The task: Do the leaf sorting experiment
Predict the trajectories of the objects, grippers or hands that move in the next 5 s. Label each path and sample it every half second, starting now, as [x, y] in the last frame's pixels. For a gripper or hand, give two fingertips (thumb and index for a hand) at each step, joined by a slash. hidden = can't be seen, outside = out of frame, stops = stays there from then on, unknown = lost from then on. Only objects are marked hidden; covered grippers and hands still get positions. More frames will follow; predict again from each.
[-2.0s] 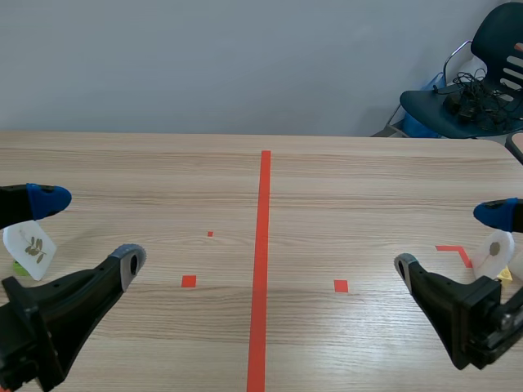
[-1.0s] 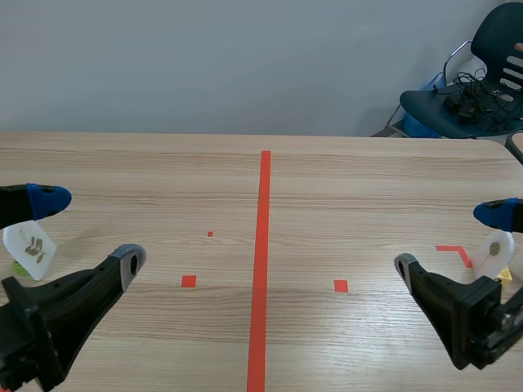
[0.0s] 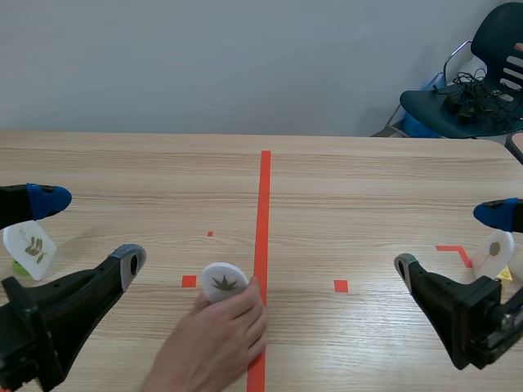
white card with maple leaf: [226, 287] [226, 287] [226, 287] [226, 287] [239, 274] [253, 261] [362, 258] [471, 261] [483, 272] [489, 279] [489, 279]
human hand: [202, 293]/[254, 280] outside outside outside outside outside outside outside outside outside [217, 307]/[279, 304]
robot's left gripper: [79, 206]/[143, 254] [79, 206]/[143, 254] [79, 196]/[144, 245] [79, 193]/[145, 240] stops
robot's right gripper: [401, 250]/[474, 207] [401, 250]/[474, 207] [383, 245]/[451, 199] [264, 276]/[315, 233] [188, 298]/[229, 260] [222, 274]/[226, 269] [411, 229]/[417, 227] [463, 251]/[469, 251] [481, 255]/[499, 256] [467, 212]/[510, 209] [459, 176]/outside

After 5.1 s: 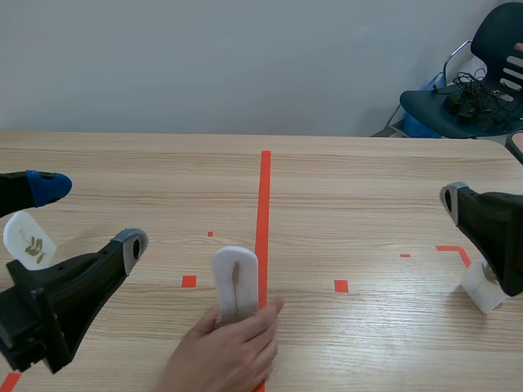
white card with maple leaf: [489, 279] [489, 279] [489, 279] [489, 279] [489, 279] [489, 279] [489, 279] hidden hidden [503, 281] [503, 281]
tall white card with narrow leaf: [236, 285] [236, 285] [236, 285] [236, 285] [236, 287] [272, 249] [361, 221] [450, 245] [475, 264] stops
robot's right gripper: [447, 182]/outside [444, 195]/outside [366, 243]/[433, 212] [239, 323]/[285, 271] [207, 311]/[235, 280] [235, 278]/[239, 274] [356, 234]/[361, 230] [427, 265]/[432, 263] [458, 267]/[471, 265] [444, 203]/[491, 193] [420, 139]/[518, 100]

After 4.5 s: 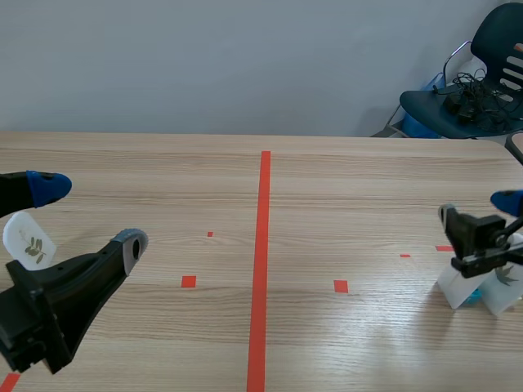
white card with green fern: hidden hidden hidden hidden hidden [171, 329] [210, 286] [242, 252] [242, 252] [242, 252] [223, 235]
robot's left gripper: [79, 193]/[145, 239] [79, 193]/[145, 239] [79, 193]/[145, 239] [79, 193]/[145, 239] [79, 193]/[145, 239] [79, 193]/[145, 239] [79, 193]/[145, 239] [119, 229]/[175, 275] [195, 247]/[238, 290] [231, 243]/[267, 276] [247, 257]/[247, 258]
robot's right gripper: [444, 203]/[491, 193] [420, 139]/[518, 100] [415, 180]/[510, 140] [414, 175]/[508, 137] [414, 175]/[508, 137] [414, 175]/[508, 137] [414, 175]/[508, 137] [414, 175]/[508, 137] [416, 175]/[511, 137] [416, 178]/[510, 140] [416, 184]/[510, 147]

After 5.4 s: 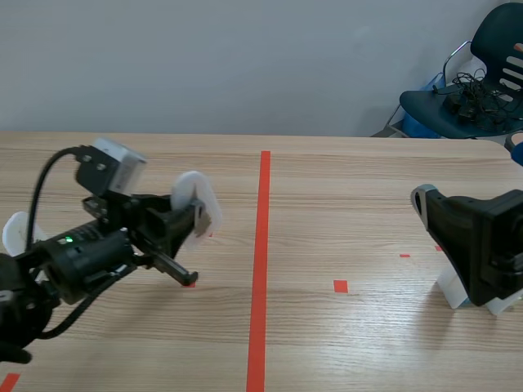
white card with green fern: [197, 210] [51, 243] [38, 247] [46, 249] stops
white card with leafy sprig: [29, 246] [29, 246] [18, 246] [18, 246] [18, 246] hidden hidden hidden [18, 246] stops
human hand: outside outside outside outside outside [201, 254]/[272, 243] [132, 326]/[189, 314] outside outside outside outside
robot's left gripper: [203, 209]/[204, 210] [59, 235]/[60, 235] [43, 239]/[44, 239] [30, 239]/[54, 235] [19, 103]/[60, 114] [77, 88]/[140, 150] [73, 113]/[134, 167] [70, 168]/[125, 212] [150, 214]/[200, 255] [203, 223]/[248, 256] [229, 224]/[248, 236]

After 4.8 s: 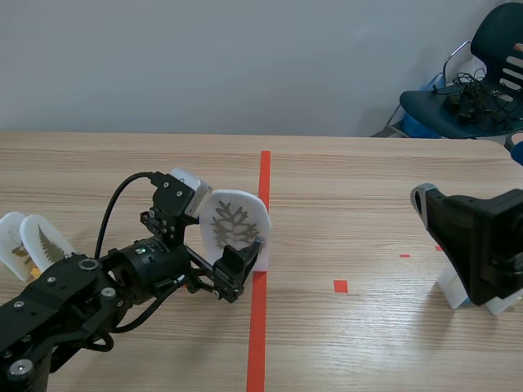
white card with green fern: [48, 250] [48, 250] [39, 250] [30, 250] [21, 251] [12, 251] stops
large white card with lobed leaf: [236, 231] [235, 227] [170, 228] [105, 229] [41, 229] [37, 232] stops
small white card with brown fern: hidden hidden hidden hidden hidden [145, 369] [209, 303] [255, 272] [262, 269] stops
human hand: outside outside outside outside outside [121, 365]/[184, 358] [183, 306]/[240, 297] [216, 291]/[283, 287] outside outside outside
robot's left gripper: [223, 218]/[260, 242] [239, 229]/[240, 229] [155, 179]/[156, 180] [95, 212]/[96, 212] [47, 224]/[48, 224] [32, 220]/[45, 220] outside/[45, 129] [85, 118]/[144, 153] [107, 140]/[166, 188] [142, 236]/[189, 283] [211, 258]/[253, 305]

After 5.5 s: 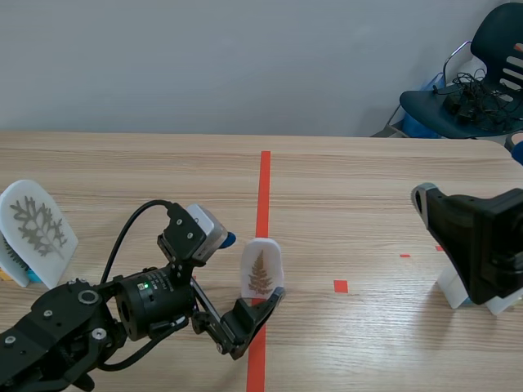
small white card with brown fern: [262, 269] [265, 269] [263, 260] [271, 233] [235, 213] [189, 198] [108, 219] [94, 227] [81, 235] [75, 238] [75, 238]
robot's left gripper: [239, 246]/[282, 294] [260, 266]/[265, 271] [262, 263]/[263, 264] [270, 232]/[271, 233] [239, 215]/[240, 216] [188, 196]/[190, 196] [109, 215]/[111, 215] [68, 226]/[71, 226] [52, 213]/[75, 212] [26, 103]/[94, 127] [57, 186]/[125, 219]

